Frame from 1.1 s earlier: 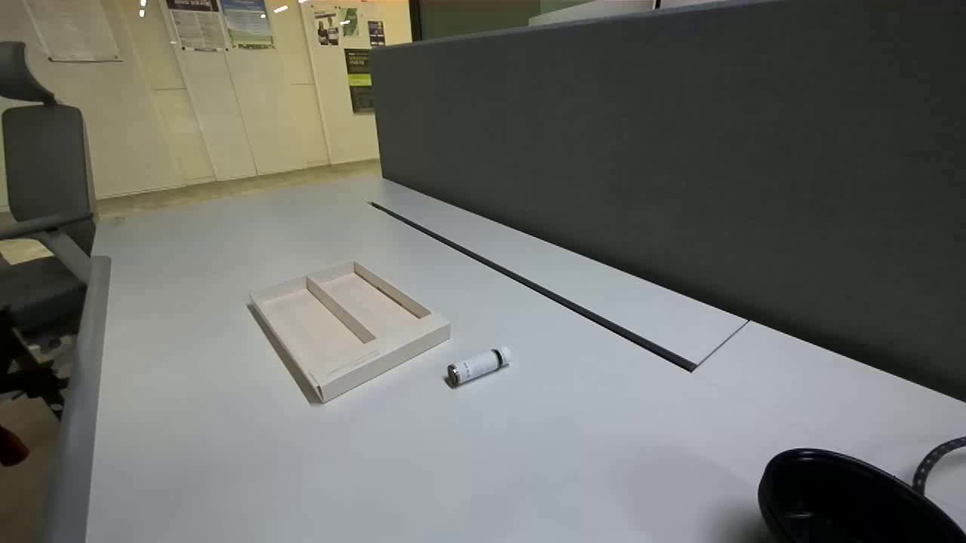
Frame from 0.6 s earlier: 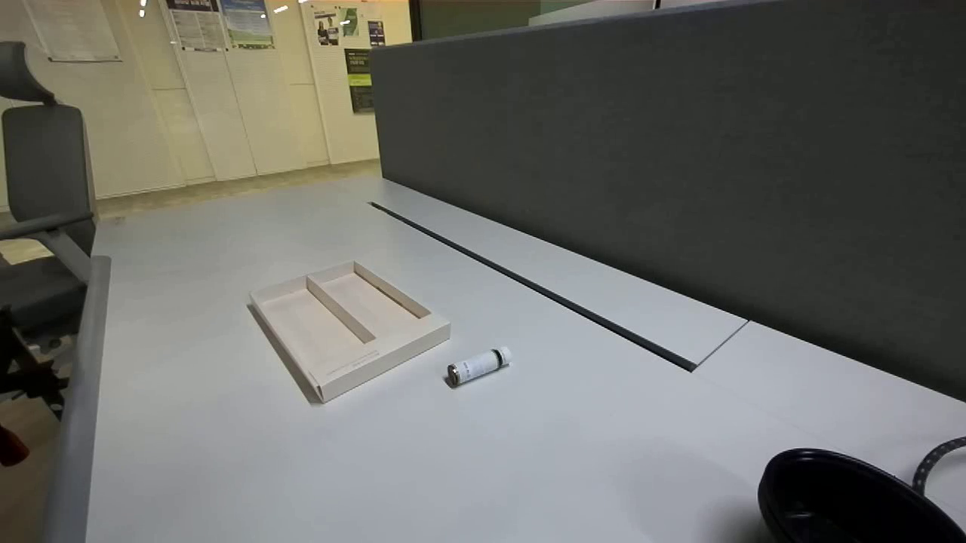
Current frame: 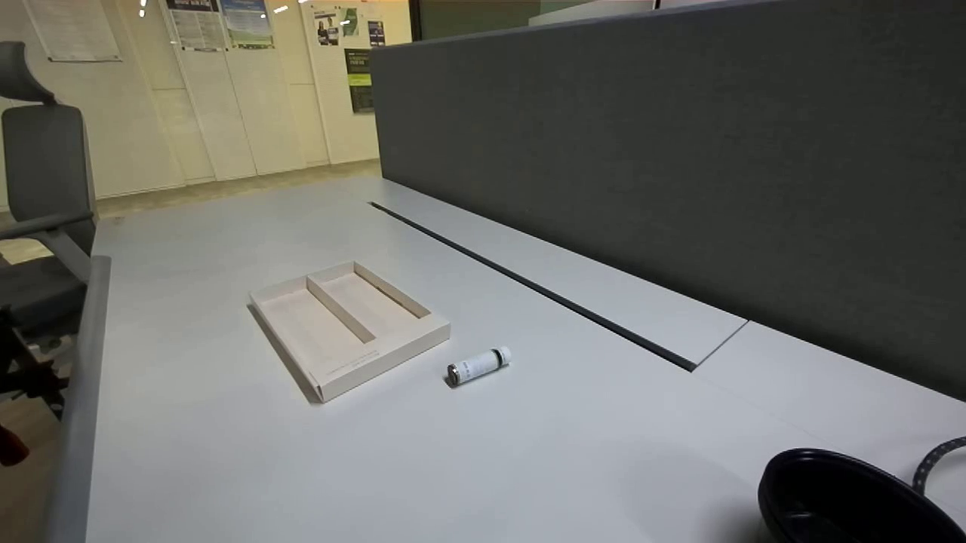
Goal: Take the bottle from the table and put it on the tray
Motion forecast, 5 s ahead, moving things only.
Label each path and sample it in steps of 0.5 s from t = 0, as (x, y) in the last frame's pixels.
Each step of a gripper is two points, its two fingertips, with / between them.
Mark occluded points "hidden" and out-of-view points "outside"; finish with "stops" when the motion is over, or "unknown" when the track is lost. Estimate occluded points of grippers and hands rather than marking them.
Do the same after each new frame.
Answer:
small white bottle: (478, 367) (478, 367) (478, 367) (478, 367) (478, 367) (478, 367) (478, 367) (478, 367) (480, 364) (442, 324) (377, 259)
black robot gripper: outside (186, 29)/(202, 11) (283, 126)/(285, 103) (396, 239)/(381, 212) (460, 285)/(434, 252) (546, 358)/(504, 317) (539, 338)/(500, 300) (506, 377)/(471, 334) (491, 377)/(473, 351) (448, 335)/(437, 321) (383, 268)/(376, 259)

